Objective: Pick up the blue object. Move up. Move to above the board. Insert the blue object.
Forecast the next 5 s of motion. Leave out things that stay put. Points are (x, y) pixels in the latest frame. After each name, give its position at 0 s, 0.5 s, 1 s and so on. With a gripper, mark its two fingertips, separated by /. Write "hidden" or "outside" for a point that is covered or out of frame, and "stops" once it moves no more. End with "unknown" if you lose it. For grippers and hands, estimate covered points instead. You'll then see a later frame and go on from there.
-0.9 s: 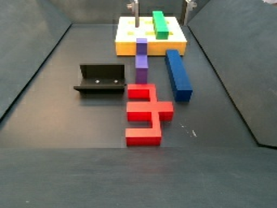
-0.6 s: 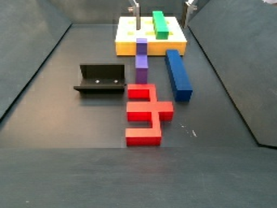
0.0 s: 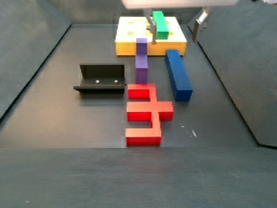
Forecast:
gripper: (154, 41)/(192, 40) (162, 51)/(195, 51) (159, 57)/(189, 57) (159, 58)/(190, 58) (160, 63)/(190, 62) (160, 68)/(189, 67) (160, 69)/(190, 69) (162, 74)/(191, 73) (161, 75)/(190, 75) (170, 75)/(182, 75) (170, 75)/(183, 75)

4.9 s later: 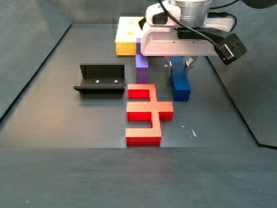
long blue bar: (178, 74) (178, 73) (185, 48) (193, 23) hidden hidden hidden hidden hidden (142, 3) (141, 8)
gripper: (170, 75)/(182, 75) (169, 73)/(182, 73) (170, 64)/(184, 64) (179, 22)/(195, 22) outside outside outside outside outside outside (134, 6)/(145, 5)

